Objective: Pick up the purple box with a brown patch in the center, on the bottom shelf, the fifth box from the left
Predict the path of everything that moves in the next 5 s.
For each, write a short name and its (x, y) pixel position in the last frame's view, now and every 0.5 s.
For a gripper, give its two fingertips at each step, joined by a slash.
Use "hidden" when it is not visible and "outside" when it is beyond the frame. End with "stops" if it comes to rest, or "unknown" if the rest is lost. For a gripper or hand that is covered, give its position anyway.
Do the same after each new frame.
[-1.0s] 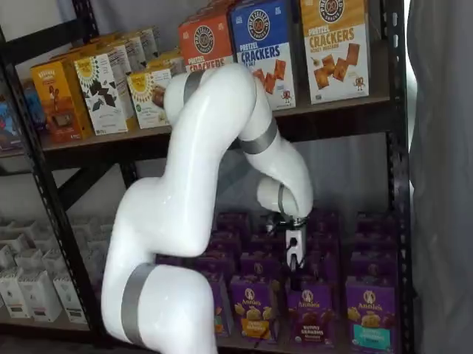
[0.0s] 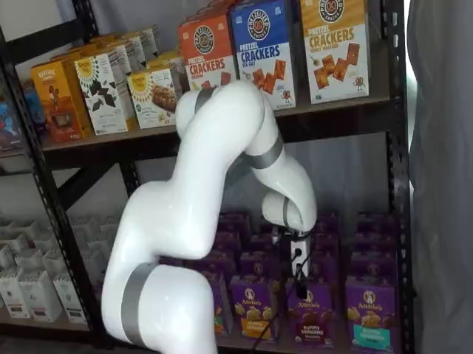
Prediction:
purple chocolate Bunny Grahams box: (310, 312) (310, 312) (310, 312) (310, 312) (310, 312) (310, 312) (310, 312) (309, 312) (305, 315) (295, 320) (287, 325)
gripper: (302, 294)/(304, 270) (303, 299)/(305, 275) (304, 304)/(307, 280) (305, 305)/(307, 283) (305, 305)/(306, 287) (305, 304)/(306, 291) (305, 303)/(306, 293) (304, 301)/(305, 293) (300, 302)/(301, 293) (291, 308)/(292, 299) (280, 310)/(282, 301)

